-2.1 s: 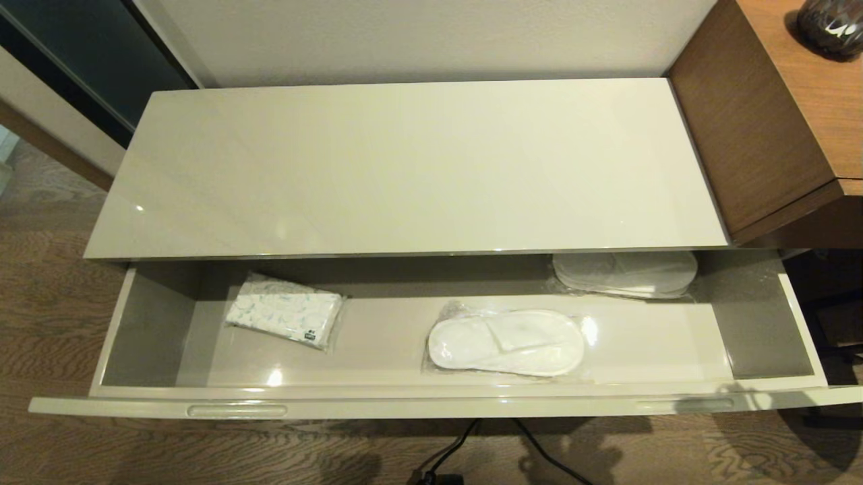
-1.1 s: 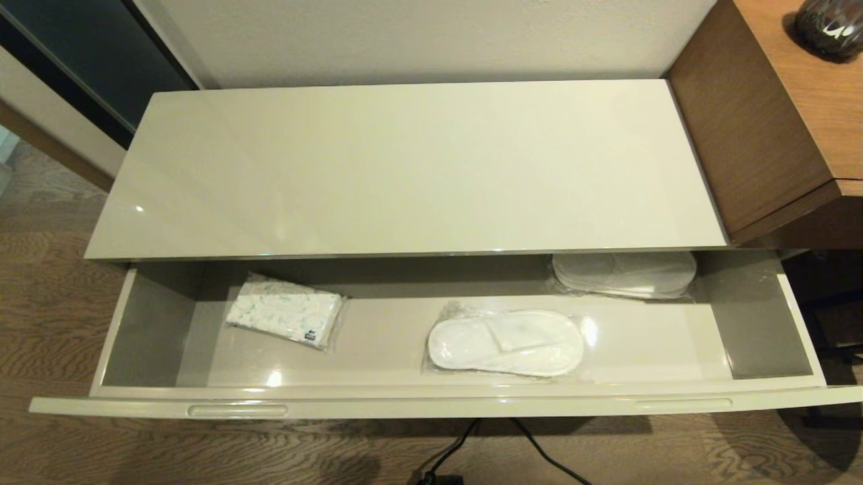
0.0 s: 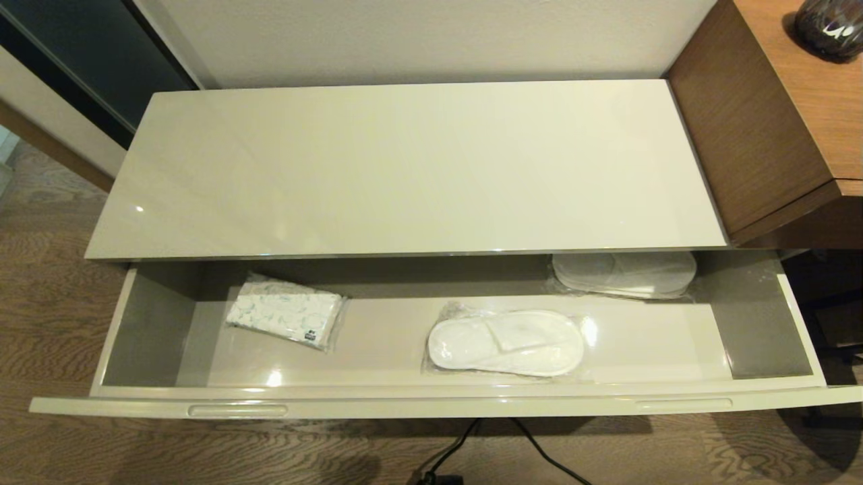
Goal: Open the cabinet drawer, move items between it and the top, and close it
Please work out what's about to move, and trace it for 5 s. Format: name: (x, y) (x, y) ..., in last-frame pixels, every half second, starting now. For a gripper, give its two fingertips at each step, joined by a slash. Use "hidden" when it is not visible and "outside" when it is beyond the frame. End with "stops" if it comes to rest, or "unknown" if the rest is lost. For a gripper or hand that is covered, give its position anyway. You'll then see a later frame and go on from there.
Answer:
robot's right gripper: outside outside outside outside outside outside outside (779, 483)/(780, 483) (741, 479)/(742, 479) (721, 472)/(723, 472) (696, 450)/(698, 450)

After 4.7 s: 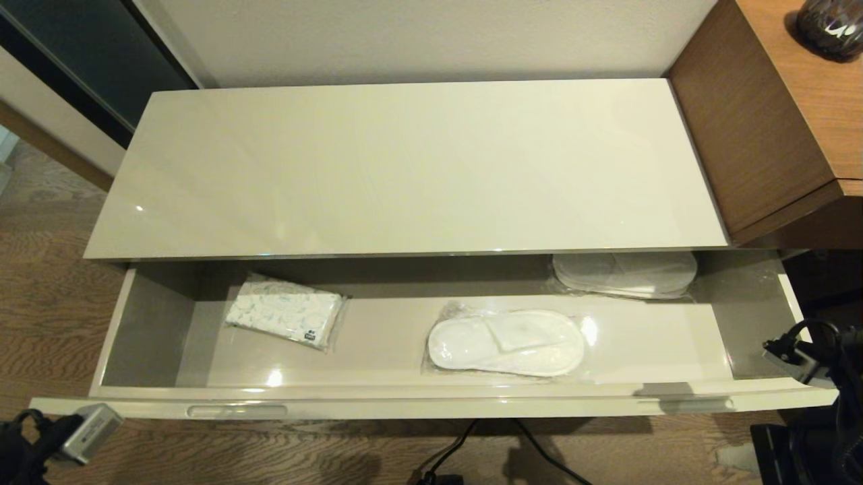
white cabinet drawer: (456, 337) (456, 337) (456, 337) (456, 337) (456, 335) (456, 331) (456, 327) (456, 314) (456, 303) (456, 293) (456, 285)
robot's left gripper: outside outside outside outside outside (241, 467)/(244, 466) (254, 424)/(257, 423) (254, 390)/(256, 389) (250, 371)/(252, 370) (242, 347)/(245, 346) (244, 339)/(247, 338)
robot's right gripper: (714, 463)/(716, 464) (693, 452)/(695, 452) (673, 440)/(675, 440) (667, 430)/(669, 431) (664, 420)/(665, 420) (663, 418)/(665, 418) (665, 417)/(666, 417) (656, 382)/(658, 382) (652, 366)/(654, 367) (650, 342)/(651, 343) (644, 314)/(646, 315)

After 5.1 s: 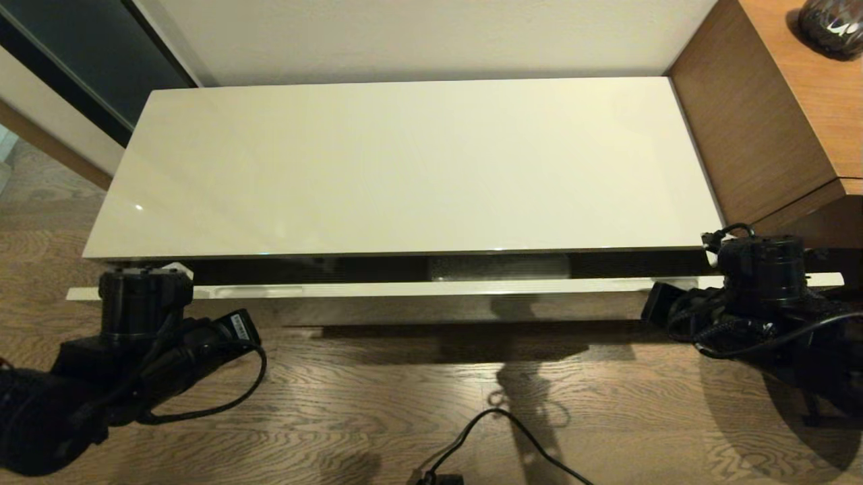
robot's left gripper: (244, 334)/(247, 333) (243, 318)/(246, 317) (229, 296)/(232, 295) (214, 291)/(217, 290) (168, 337)/(172, 336) (54, 481)/(59, 480) outside outside outside outside outside
robot's right gripper: (644, 304)/(646, 305) (634, 289)/(636, 289) (647, 270)/(648, 271) (660, 272)/(662, 273) (729, 311)/(732, 311) outside outside outside outside outside outside

